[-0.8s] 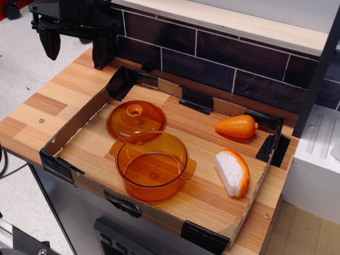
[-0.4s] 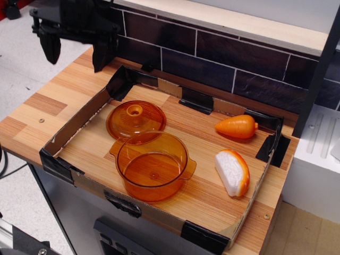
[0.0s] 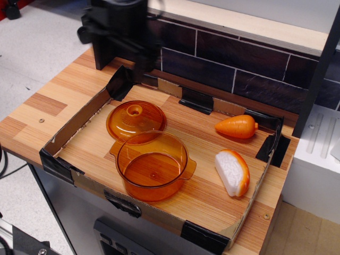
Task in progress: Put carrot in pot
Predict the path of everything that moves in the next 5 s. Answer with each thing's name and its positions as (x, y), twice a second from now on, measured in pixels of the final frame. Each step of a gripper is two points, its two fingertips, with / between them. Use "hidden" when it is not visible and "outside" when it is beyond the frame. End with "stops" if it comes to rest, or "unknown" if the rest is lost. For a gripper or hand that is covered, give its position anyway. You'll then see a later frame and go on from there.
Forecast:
orange toy carrot: (237, 127) (237, 127) (237, 127) (238, 128) (239, 130) (240, 131) (242, 121) (226, 99) (175, 124) (154, 151) (157, 162)
black robot gripper: (101, 58)/(139, 78) (188, 71)/(210, 99) (225, 97)/(243, 126) (226, 107)/(244, 137) (227, 118)/(244, 147) (228, 126)/(245, 155) (233, 117)/(248, 143) (218, 96)/(231, 120) (169, 125)/(176, 150) (145, 146)/(149, 172) (143, 150)/(146, 176)

